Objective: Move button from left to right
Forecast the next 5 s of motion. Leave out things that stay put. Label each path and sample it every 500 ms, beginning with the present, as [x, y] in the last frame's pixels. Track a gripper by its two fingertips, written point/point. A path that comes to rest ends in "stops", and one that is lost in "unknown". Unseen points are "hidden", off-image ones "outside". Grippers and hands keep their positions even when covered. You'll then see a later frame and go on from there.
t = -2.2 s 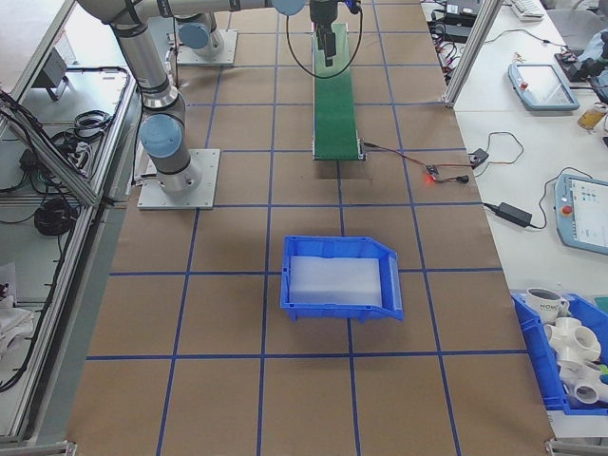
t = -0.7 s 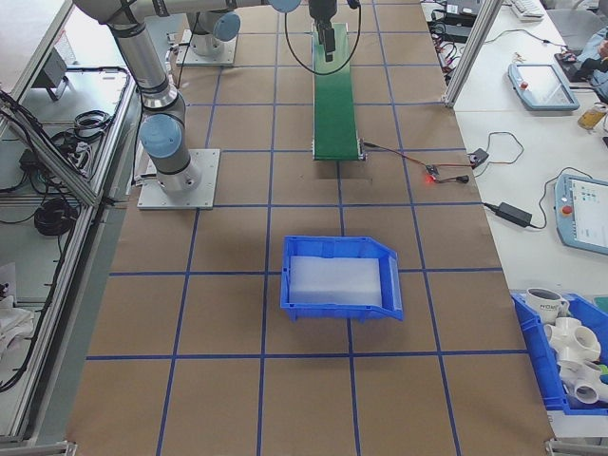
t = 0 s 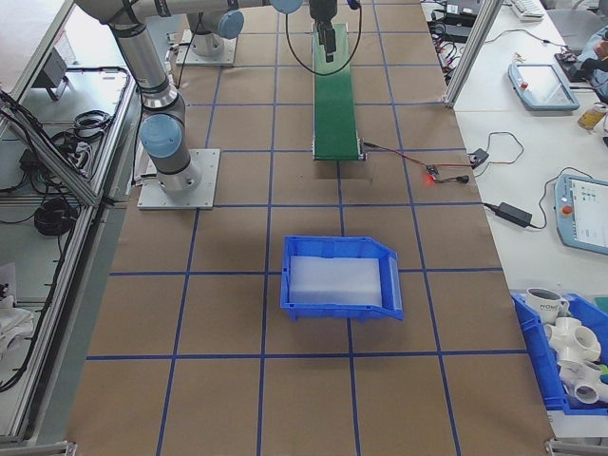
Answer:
robot's left gripper: outside outside outside outside outside outside outside outside outside [342, 12]/[342, 12] [343, 22]/[343, 22]

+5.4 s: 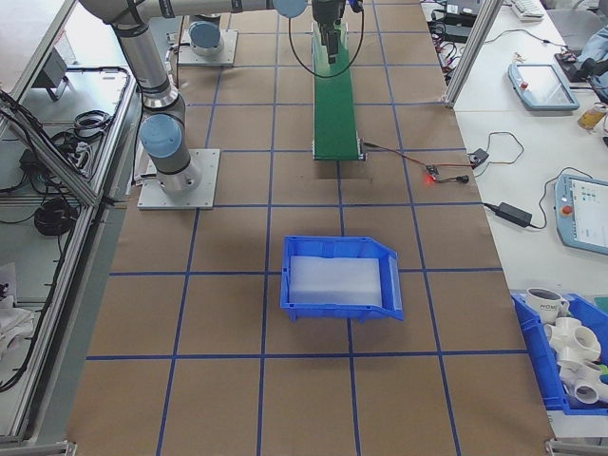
robot's left gripper: [341, 17]/[341, 28] [340, 8]/[340, 20] outside/[334, 0] outside outside outside outside stops
robot's right gripper: [326, 47]/[332, 64] [325, 48]/[331, 66] [325, 51]/[332, 68] [340, 57]/[346, 74] [349, 78]/[354, 96] [345, 97]/[348, 116] [344, 104]/[347, 123] [346, 102]/[348, 123] [347, 102]/[348, 123] [349, 101]/[350, 122] [352, 98]/[353, 119]

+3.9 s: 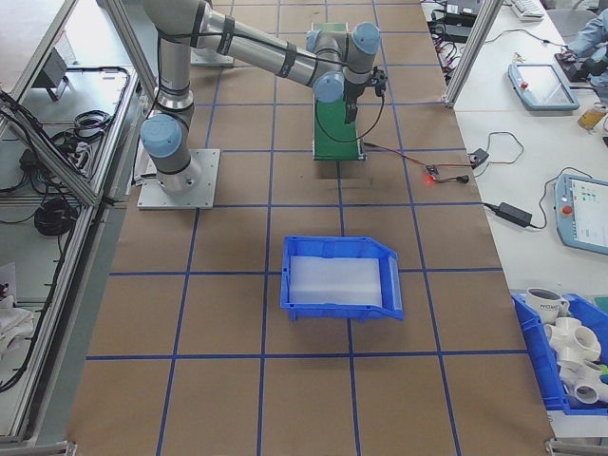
green-capped push button: hidden hidden [342, 98] [342, 103] [343, 112] [346, 119] [354, 124] [363, 128] [369, 148] [373, 188] [368, 223]
robot's right gripper: [346, 102]/[348, 123] [348, 102]/[350, 122] [352, 98]/[353, 119] [354, 94]/[353, 114] [353, 97]/[352, 114] [350, 117]/[350, 127] [348, 132]/[348, 135] [362, 133]/[363, 135] [377, 143]/[378, 145] [380, 181]/[381, 182] [371, 229]/[372, 230]

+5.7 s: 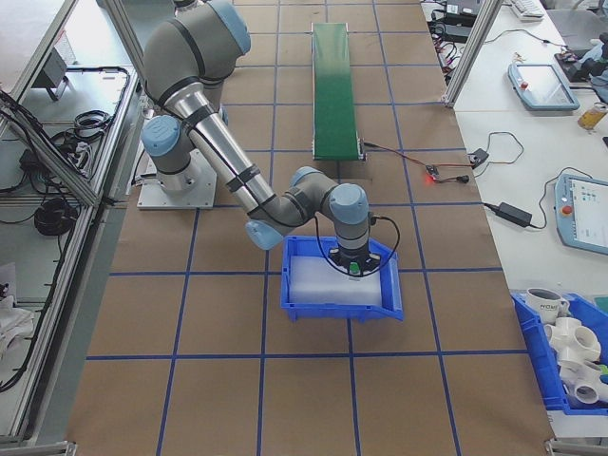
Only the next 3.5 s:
robot's right gripper: [352, 272]/[361, 273] [336, 275]/[364, 278] [333, 268]/[364, 272] [330, 235]/[362, 243] [342, 172]/[367, 187] [351, 106]/[367, 121] [329, 72]/[340, 89] [328, 67]/[335, 85]

